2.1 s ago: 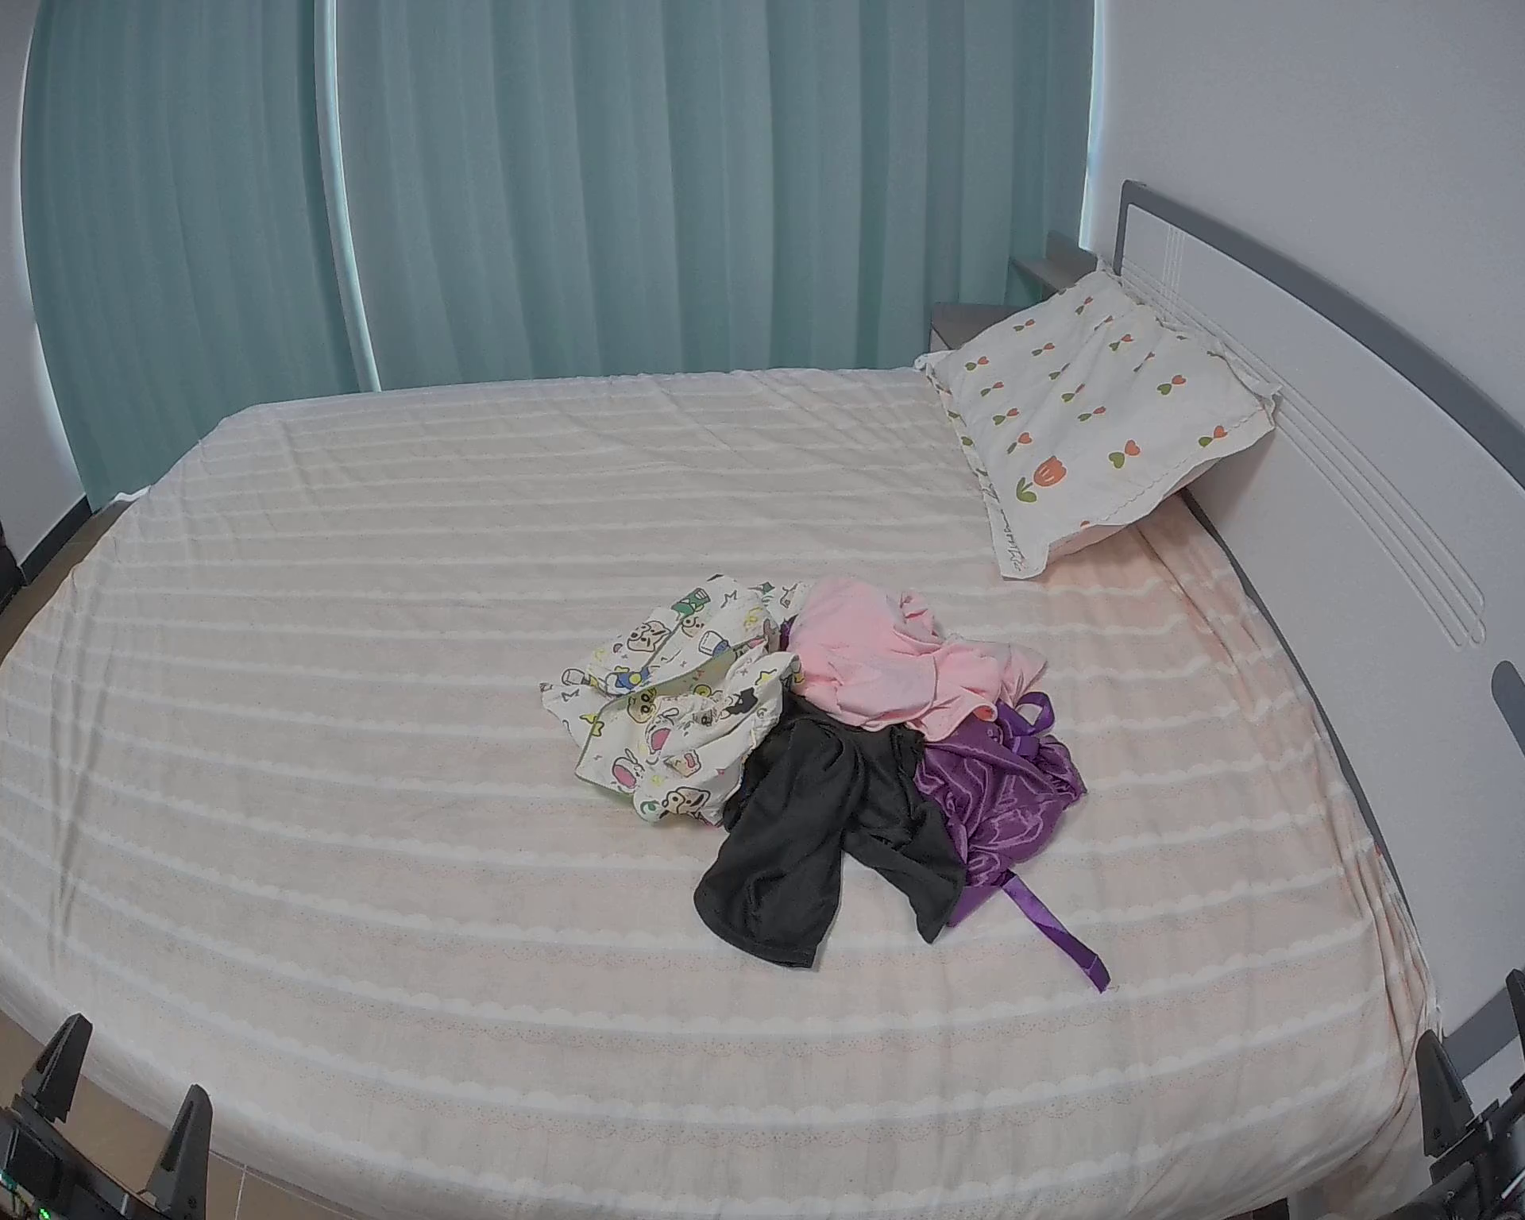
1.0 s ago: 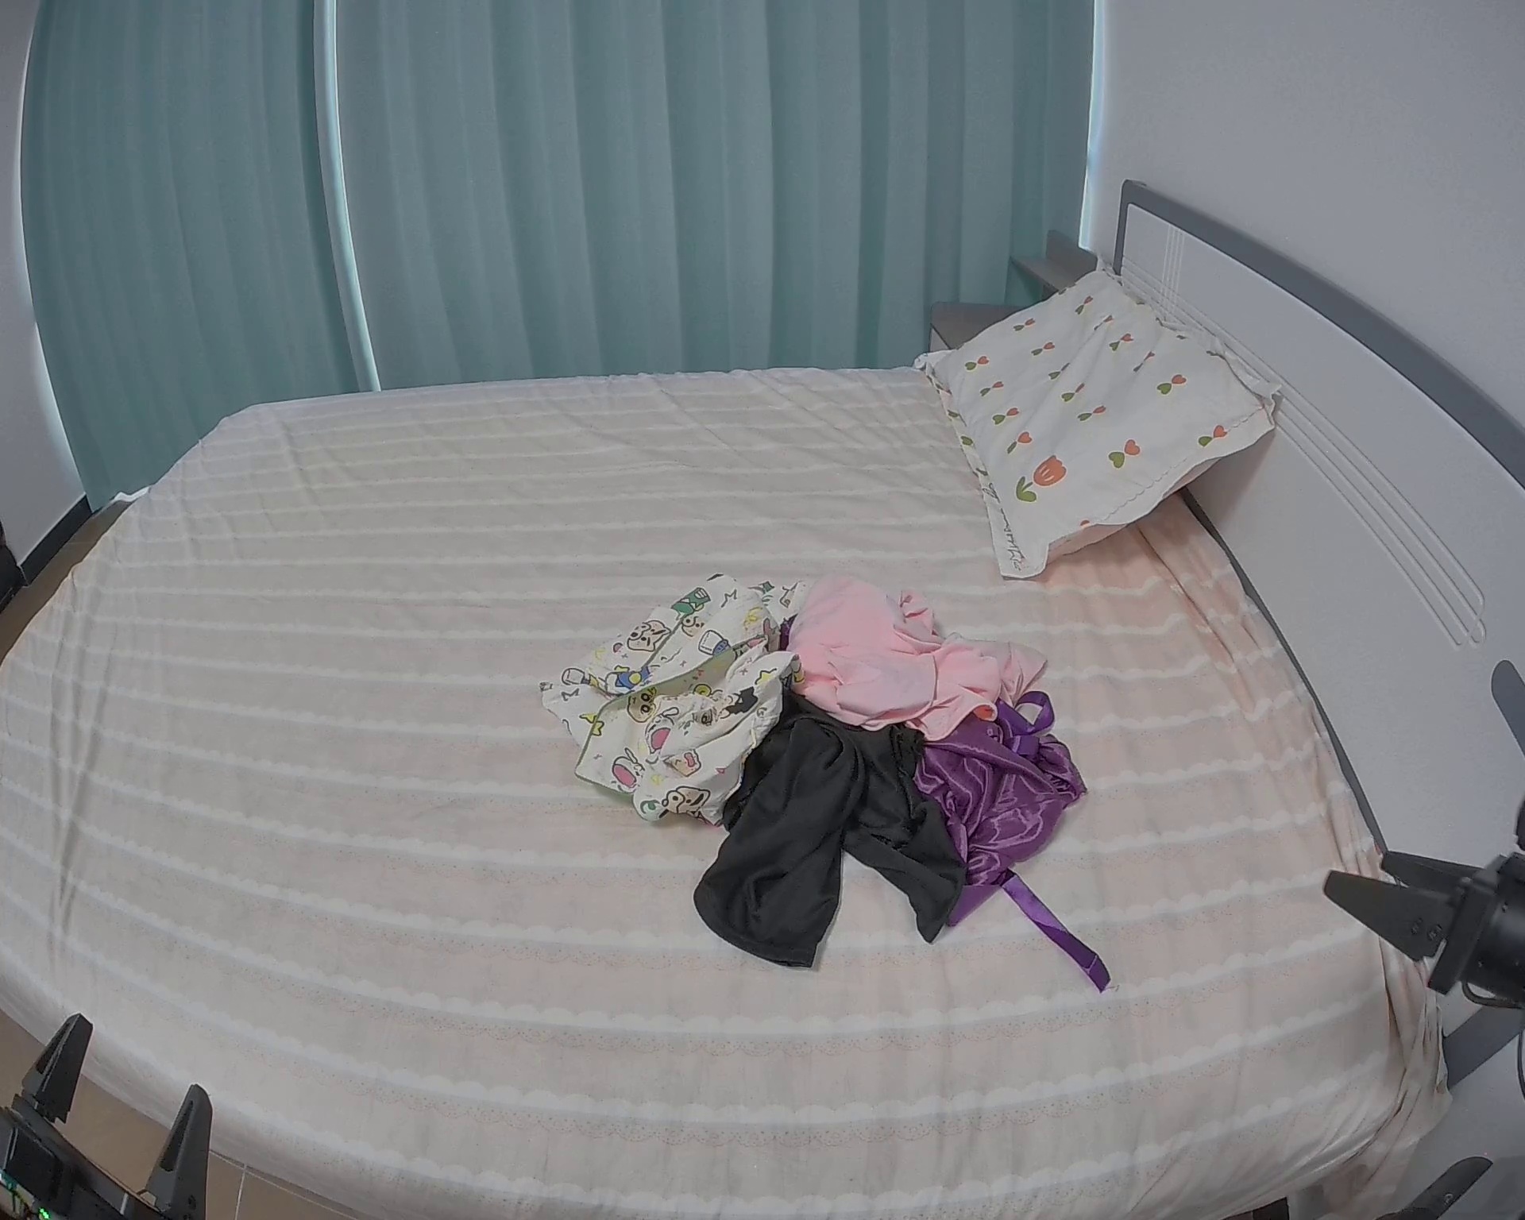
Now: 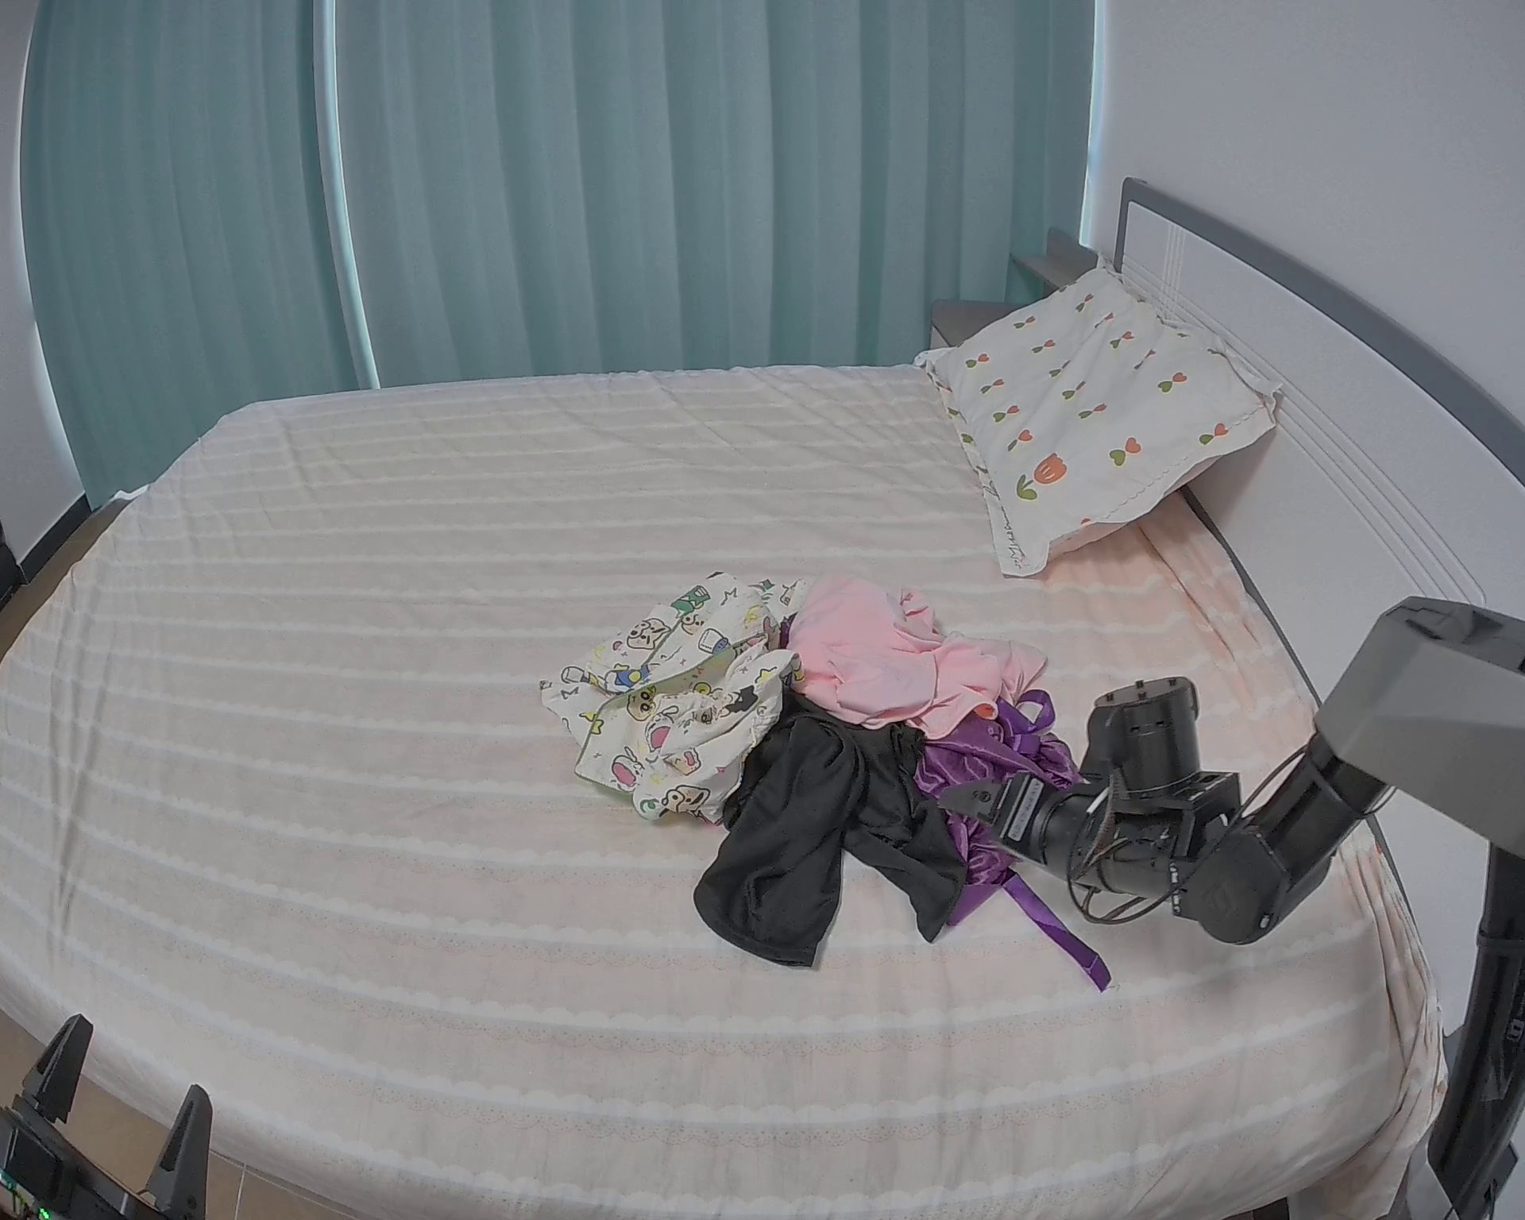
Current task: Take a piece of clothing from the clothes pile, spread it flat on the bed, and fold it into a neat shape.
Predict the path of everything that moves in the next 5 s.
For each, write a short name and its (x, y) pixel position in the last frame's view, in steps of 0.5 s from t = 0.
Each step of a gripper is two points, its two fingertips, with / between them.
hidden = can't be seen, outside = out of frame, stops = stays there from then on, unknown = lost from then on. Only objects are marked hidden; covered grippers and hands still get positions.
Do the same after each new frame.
black T-shirt: (824, 822) (827, 825) (830, 827) (837, 833) (862, 850) (873, 861) (874, 865) (874, 867) (875, 867) (877, 867) (862, 863)
robot's left gripper: (85, 1020)/(196, 1087) (85, 1020)/(197, 1087) (85, 1020)/(197, 1087) (66, 1001)/(174, 1071) (110, 932)/(215, 1047) (340, 960)/(441, 1051) (518, 968)/(639, 1022) (605, 943)/(726, 961) (675, 894)/(789, 897) (742, 880)/(806, 880) (750, 867)/(759, 865)
robot's right gripper: (948, 796)/(1033, 843) (894, 822)/(981, 857) (915, 858)/(924, 860) (962, 881)/(967, 883) (1004, 897)/(1009, 898) (1018, 910)/(1023, 912) (1021, 921)/(1026, 923) stops

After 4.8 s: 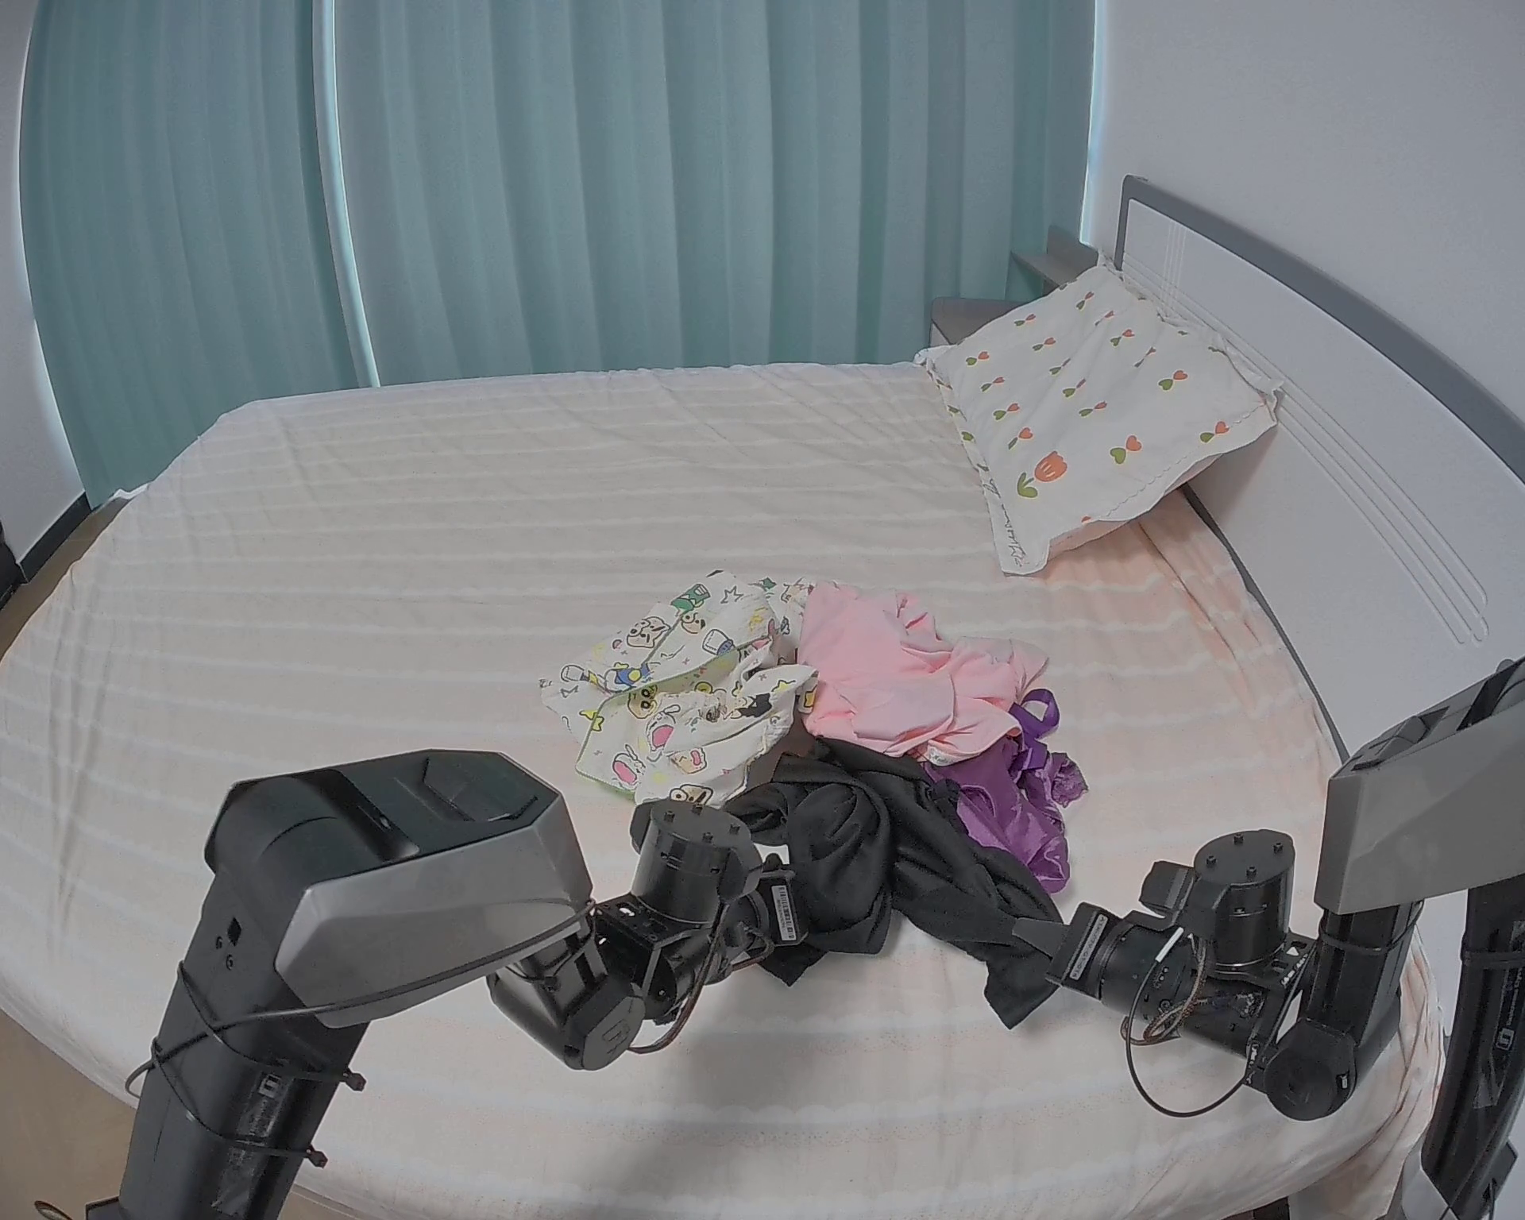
black T-shirt: (877, 867) (839, 855) (729, 891) (707, 888) (685, 884) (673, 884) (675, 887) (677, 890) (678, 892) (680, 894) (704, 902)
purple satin garment: (1008, 803) (1001, 815) (982, 841) (981, 843) (980, 845) (991, 837) (1015, 823) stops
robot's left gripper: (766, 876)/(774, 876) (690, 789)/(700, 786) (537, 818)/(546, 814) (481, 841)/(489, 836) (406, 779)/(414, 774) (401, 781)/(408, 775) (406, 787)/(413, 782) (408, 796)/(415, 790) (411, 801)/(418, 795) (414, 804)/(421, 799) (420, 810)/(428, 805)
robot's right gripper: (1021, 923)/(1026, 925) (974, 920)/(979, 921) (894, 897)/(951, 906) (859, 918)/(946, 924) (912, 909)/(994, 926) (965, 940)/(976, 942) (1106, 814)/(1126, 821) (1031, 810)/(1113, 827) (853, 976)/(946, 971) (838, 979)/(877, 977) (902, 958)/(908, 958)

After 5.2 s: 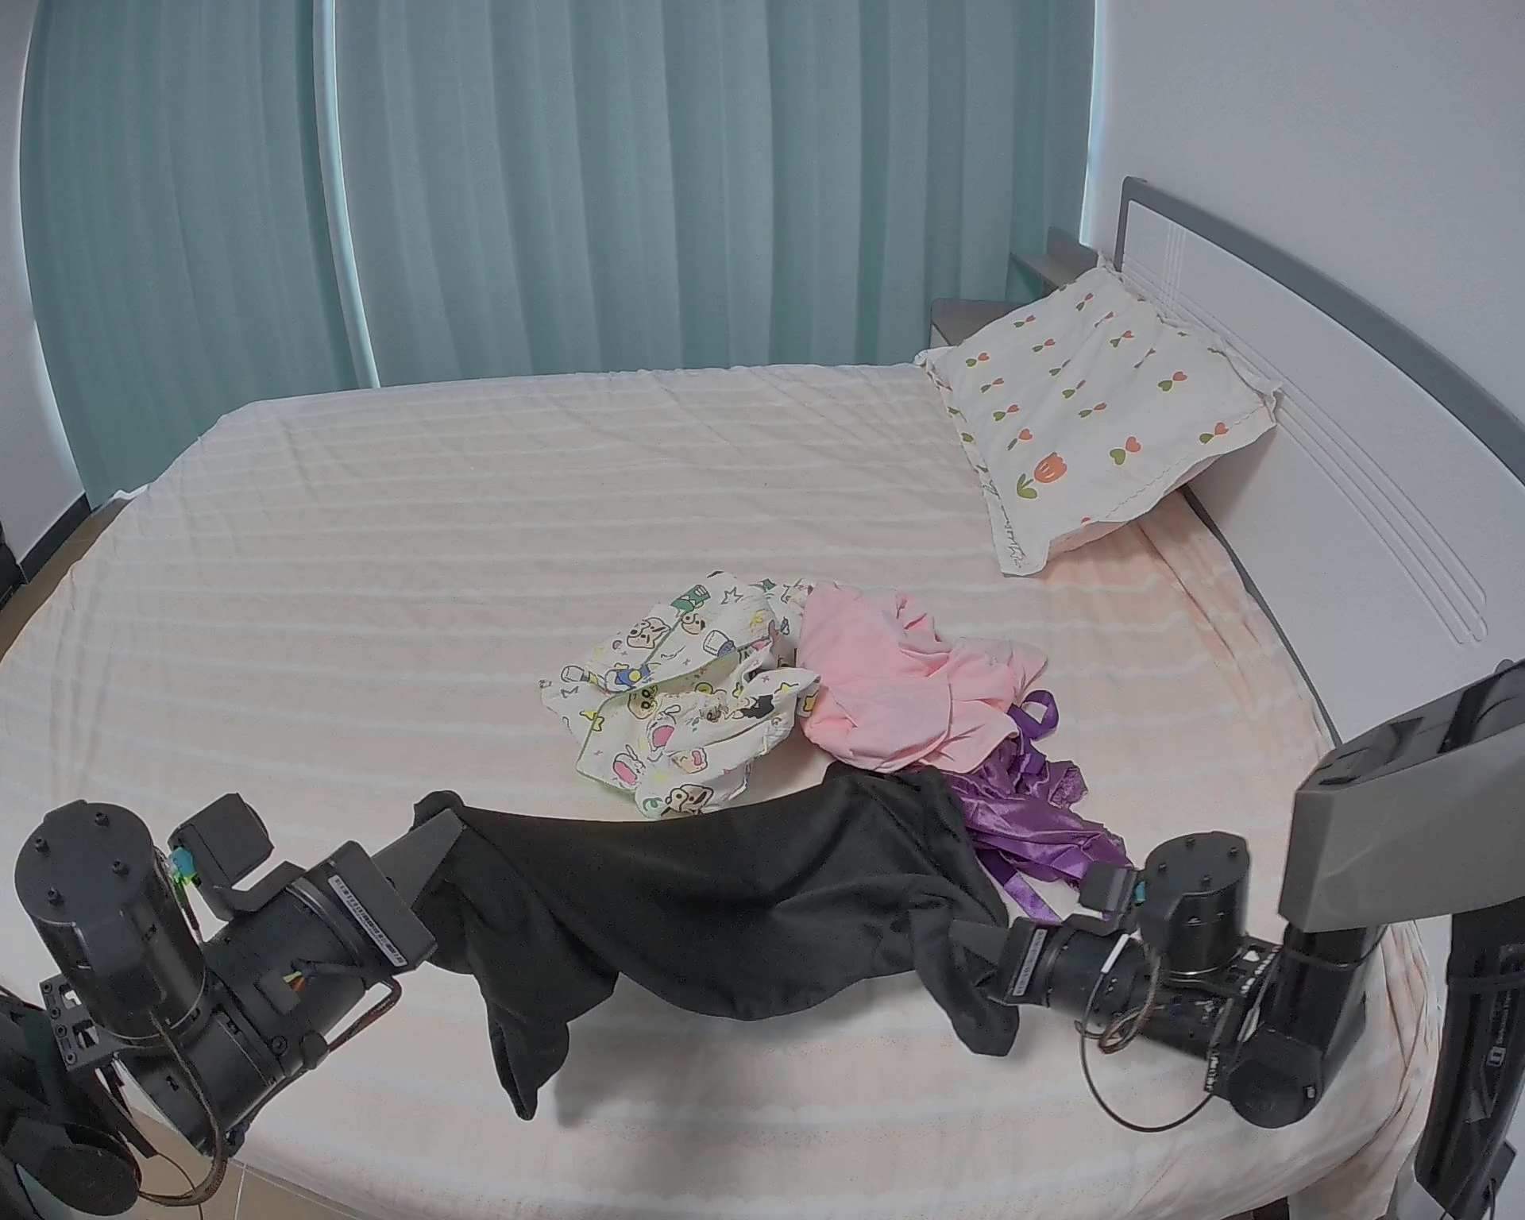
black T-shirt: (720, 908) (760, 920) (767, 929) (767, 925) (767, 932) (765, 939) (761, 945) (758, 951) (762, 953) (782, 958) (801, 965)
purple satin garment: (1022, 822) (1022, 822) (1022, 822) (1016, 800) (1009, 777) (1058, 767) (1120, 761) (1182, 755) (1249, 748) (1303, 741) (1344, 732)
pink garment: (906, 686) (906, 686) (906, 686) (904, 670) (901, 654) (949, 650) (1009, 649) (1070, 648) (1141, 646) (1203, 641) (1253, 636)
robot's left gripper: (441, 827)/(449, 822) (465, 838)/(473, 834) (467, 845)/(475, 840) (468, 857)/(475, 852) (474, 864)/(482, 860) (474, 862)/(482, 858) (469, 854)/(477, 850) (459, 849)/(467, 845) (460, 853)/(469, 849) (461, 856)/(470, 852) (473, 873)/(482, 870)
robot's right gripper: (955, 926)/(961, 926) (1042, 835)/(1046, 837) (1053, 855)/(1057, 857) (1051, 856)/(1055, 858) (1036, 873)/(1040, 875) (1024, 883)/(1029, 885) (1026, 872)/(1030, 874) (1024, 869)/(1029, 870) (1026, 862)/(1029, 863) (1038, 848)/(1041, 849) (1054, 841)/(1058, 843)

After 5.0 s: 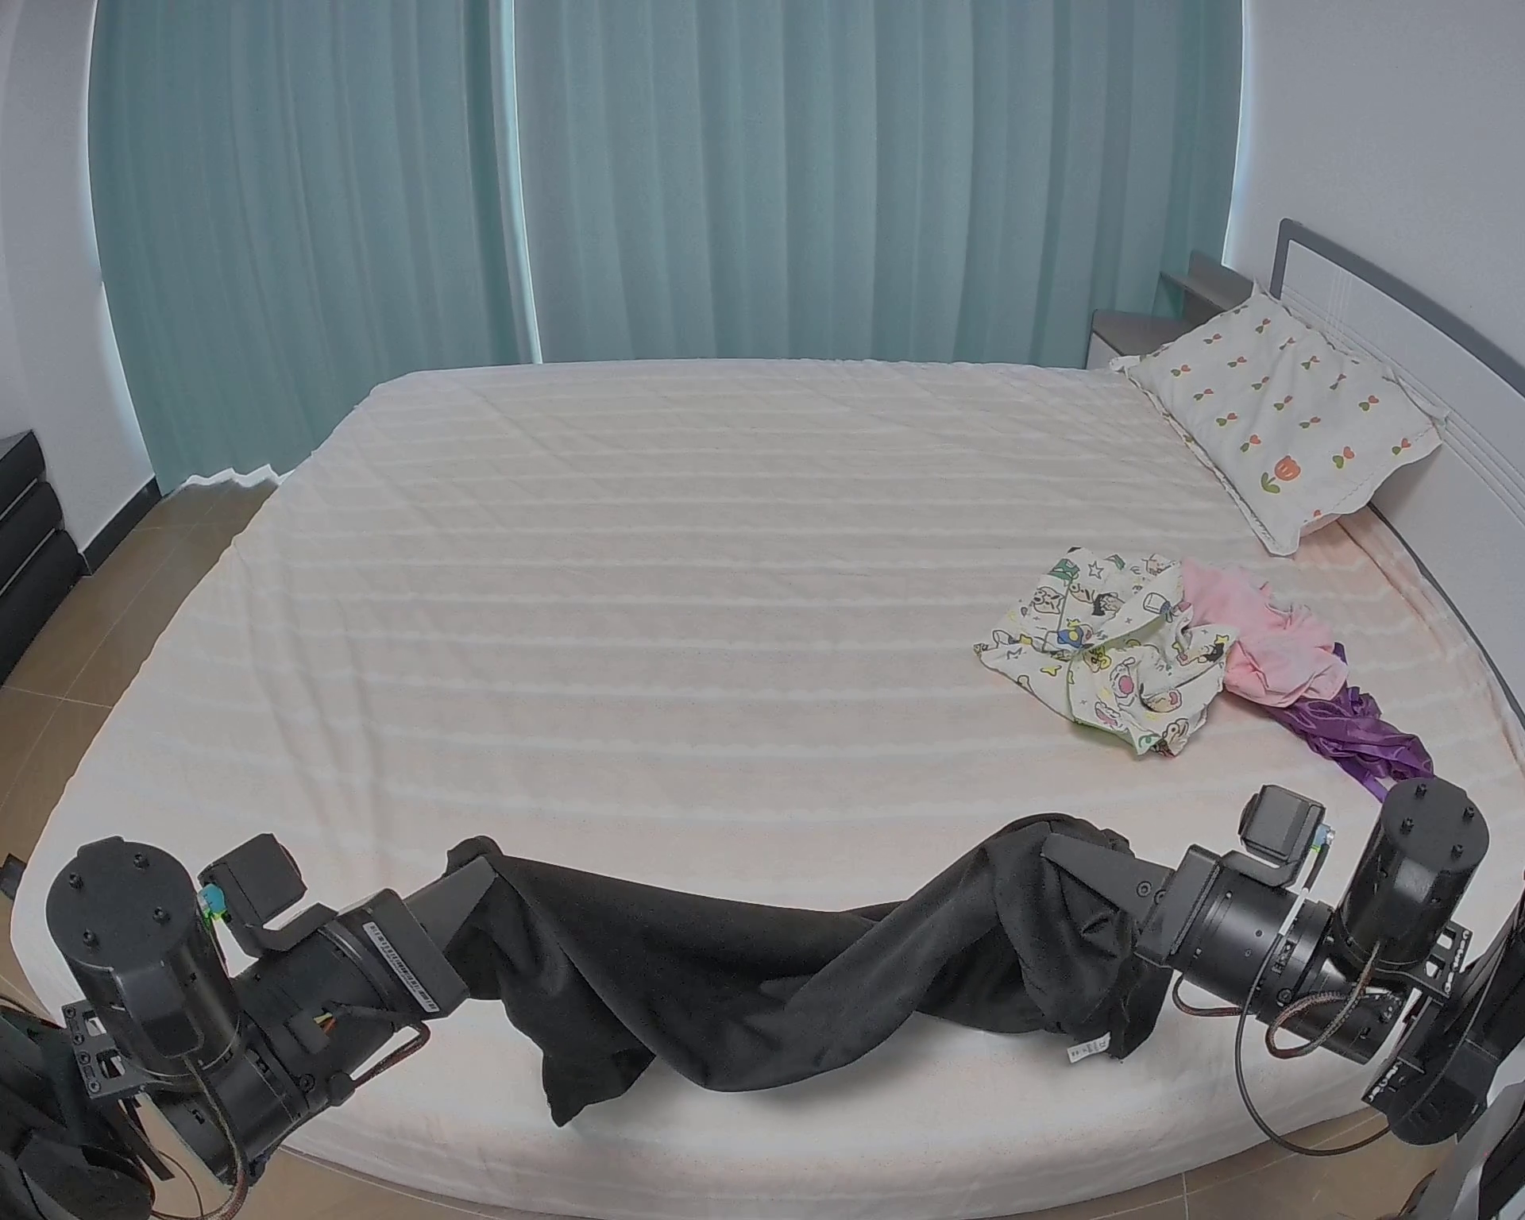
black T-shirt: (801, 965) (801, 958) (801, 951) (815, 858) (872, 758) (865, 766) (845, 814) (828, 885) (821, 926) (817, 951) (817, 951)
purple satin garment: (1344, 732) (1334, 704) (1325, 677) (1301, 631) (1301, 629) (1306, 641) (1333, 691) (1357, 740) (1365, 747) stops
pink garment: (1253, 636) (1242, 612) (1230, 589) (1203, 548) (1203, 546) (1209, 557) (1238, 601) (1262, 642) (1268, 649) stops
robot's left gripper: (473, 873)/(482, 870) (485, 884)/(493, 880) (465, 854)/(473, 851) (391, 721)/(399, 715) (393, 695)/(401, 688) (467, 653)/(476, 645) (486, 668)/(494, 662) (527, 728)/(535, 722) (487, 758)/(566, 694) (450, 799)/(533, 743) (459, 896)/(547, 848)
robot's right gripper: (1054, 841)/(1058, 843) (1057, 872)/(1060, 874) (1103, 854)/(1104, 854) (1195, 623)/(1195, 628) (1235, 350)/(1236, 358) (1136, 397)/(1139, 404) (1065, 452)/(1068, 458) (1015, 540)/(1020, 546) (984, 593)/(1046, 658) (1022, 693)/(1085, 755) (1046, 787)/(1106, 853)

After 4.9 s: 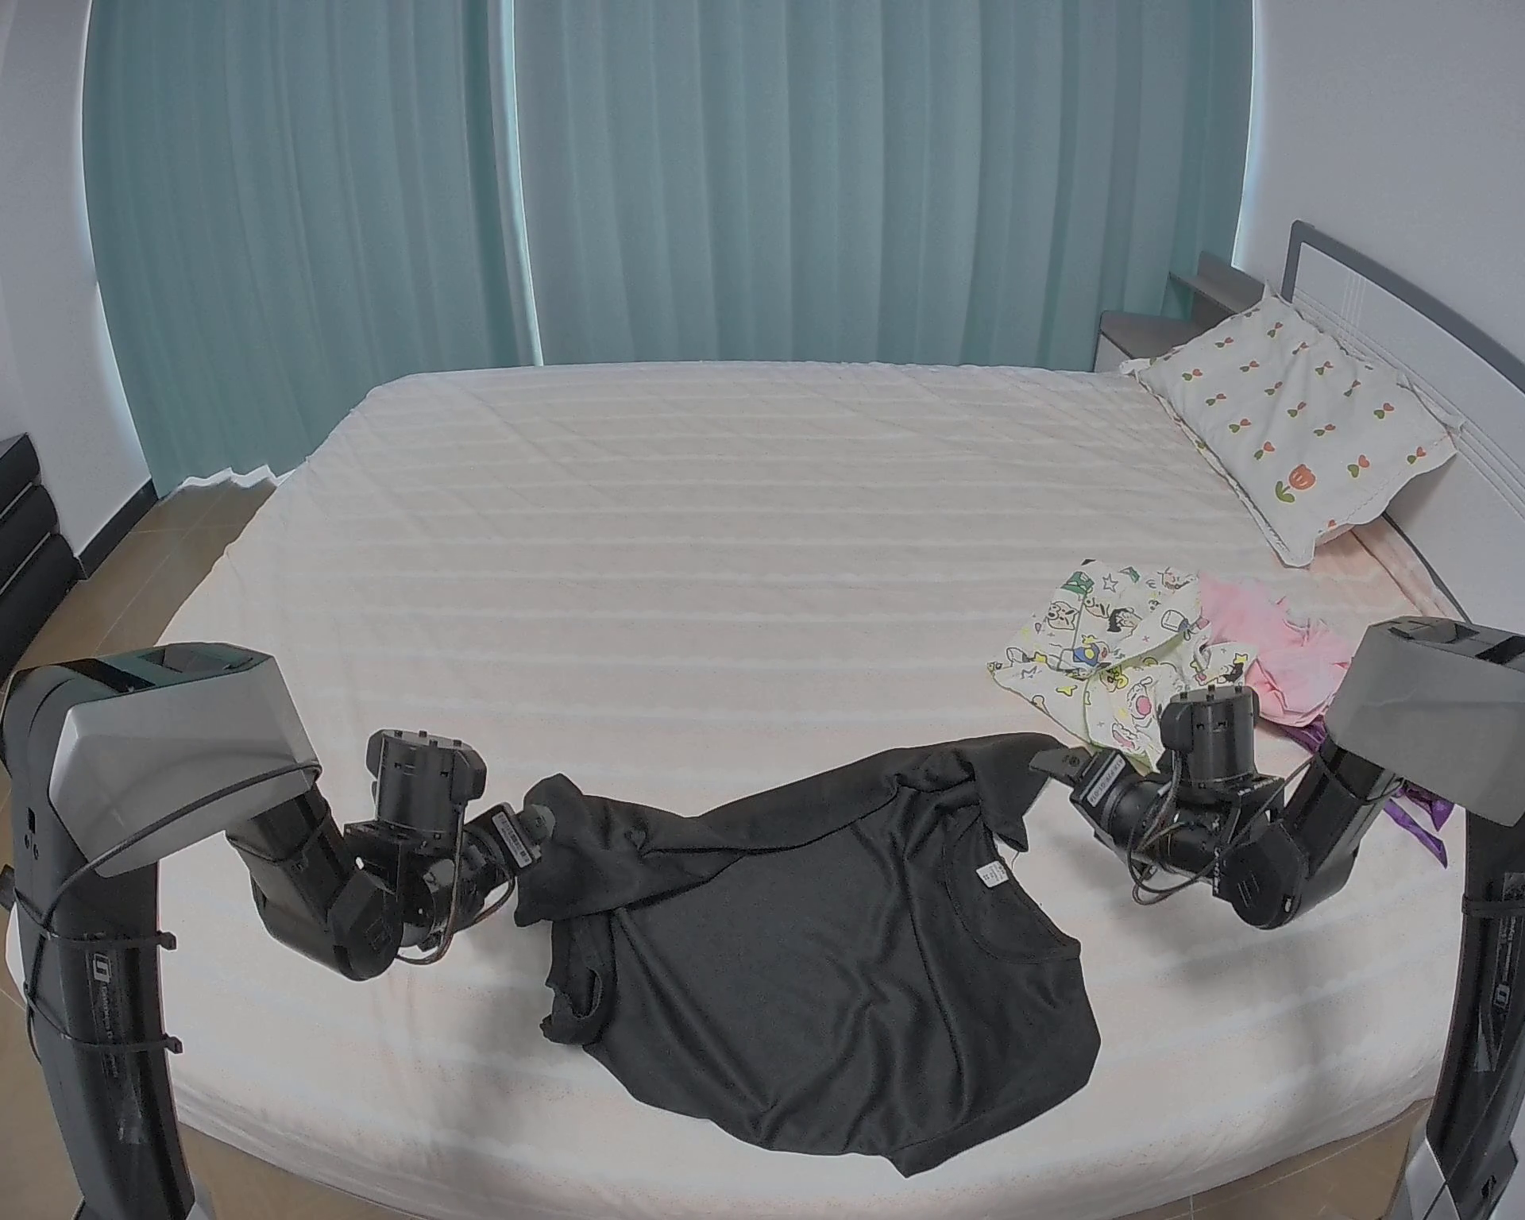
black T-shirt: (817, 951) (817, 951) (817, 951) (807, 943) (797, 935) (788, 929) (786, 929) (786, 929) (786, 929) (785, 961) (784, 994)
purple satin garment: (1370, 751) (1370, 751) (1370, 751) (1370, 751) (1370, 751) (1370, 751) (1370, 751) (1370, 751) (1370, 751) (1380, 774) (1389, 798)
pink garment: (1272, 653) (1272, 653) (1272, 653) (1272, 653) (1272, 653) (1272, 653) (1272, 653) (1272, 653) (1272, 653) (1284, 672) (1296, 691)
robot's left gripper: (459, 868)/(546, 818) (513, 993)/(610, 950) (565, 998)/(612, 983) (513, 1009)/(521, 1006) (482, 1017)/(491, 1014) (490, 986)/(498, 982) (444, 1011)/(527, 974) (407, 942)/(496, 888) (450, 913)/(523, 840) (451, 919)/(525, 846) (458, 920)/(533, 850)
robot's right gripper: (1040, 760)/(1099, 827) (1075, 864)/(1136, 923) (1057, 909)/(1125, 959) (1045, 985)/(1122, 1008) (1072, 940)/(1076, 942) (1101, 847)/(1122, 862) (1094, 841)/(1150, 889) (1088, 850)/(1145, 897) (1086, 859)/(1146, 906) (1079, 867)/(1140, 912) (1077, 871)/(1139, 917)

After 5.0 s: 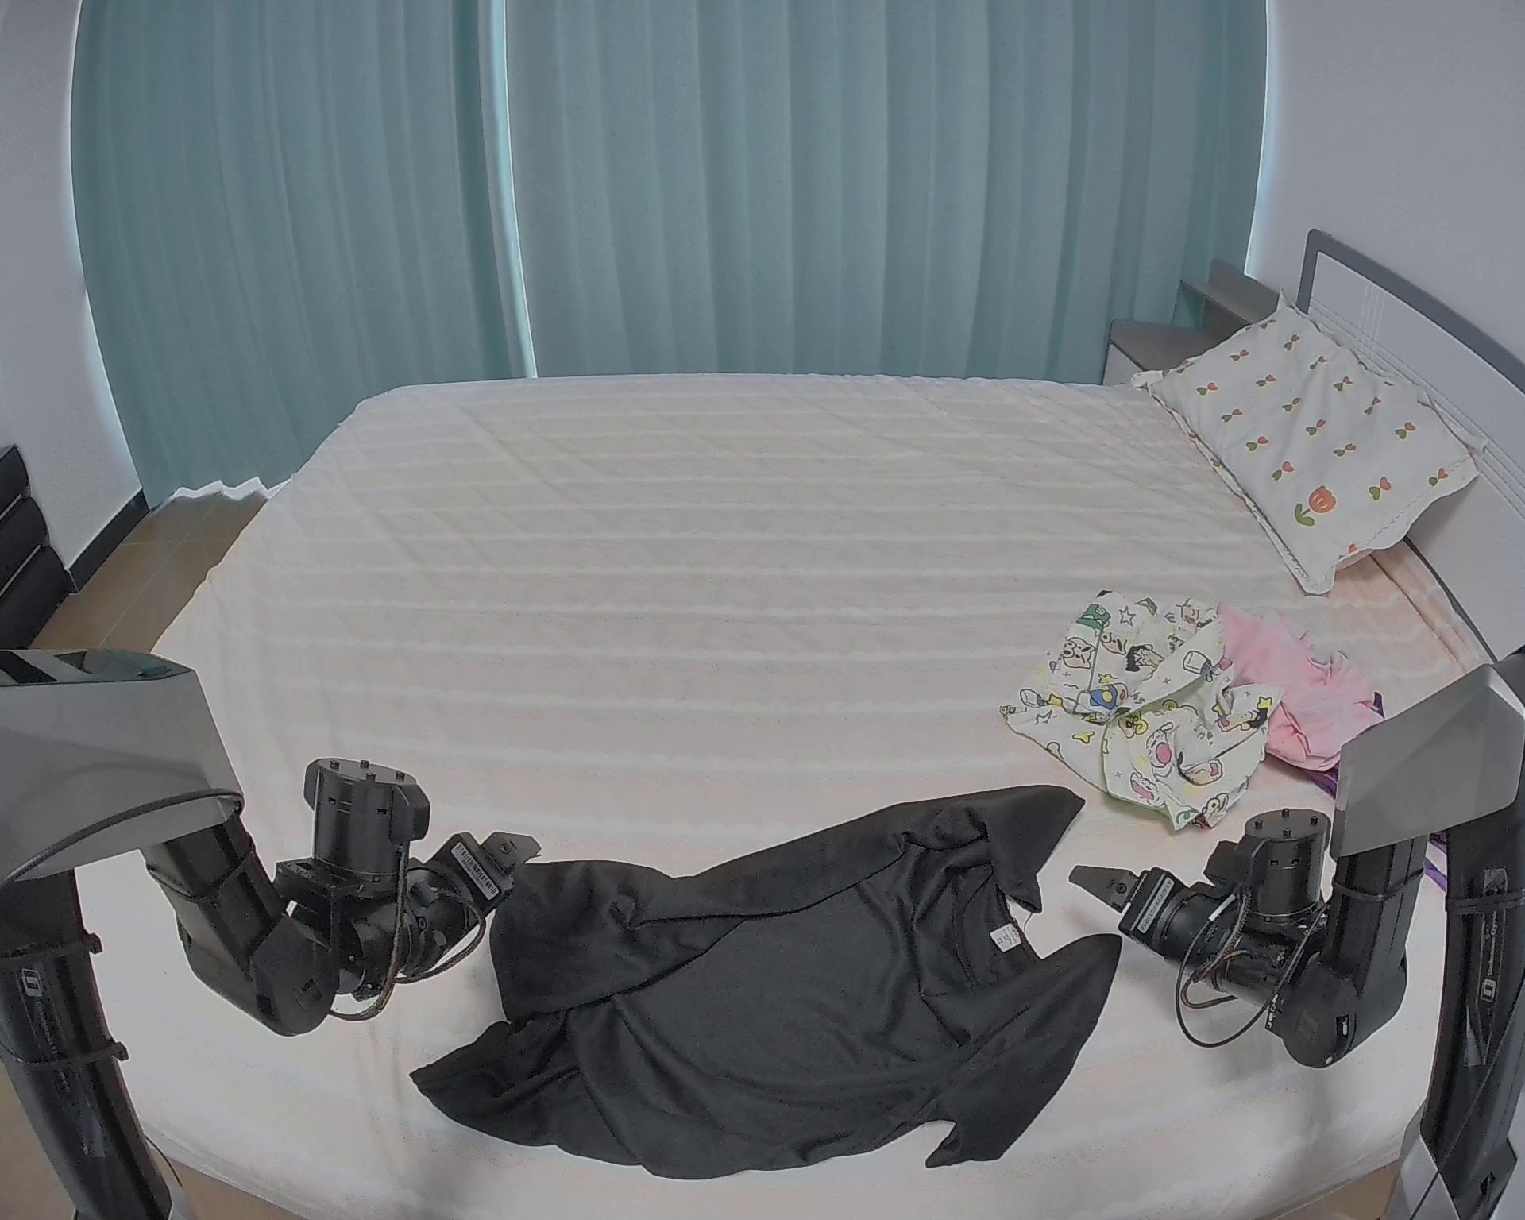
black T-shirt: (784, 994) (780, 989) (775, 985) (771, 981) (767, 976) (763, 971) (753, 955) stops
robot's left gripper: (458, 920)/(533, 850) (488, 888)/(559, 838) (495, 800)/(499, 797) (448, 741)/(458, 732) (458, 827)/(537, 787) (499, 830)/(514, 826) (445, 768)/(463, 758) (411, 810)/(486, 756) (390, 864)/(455, 792) (388, 874)/(453, 802) (395, 889)/(461, 820)
robot's right gripper: (1077, 871)/(1139, 917) (1077, 871)/(1138, 917) (1079, 870)/(1140, 915) (1082, 855)/(1140, 906) (1088, 839)/(1144, 892) (1084, 846)/(1141, 899) (1054, 808)/(1112, 860) (969, 803)/(1035, 855) (954, 824)/(1029, 870) (983, 839)/(1011, 853) (1011, 729)/(1016, 732)

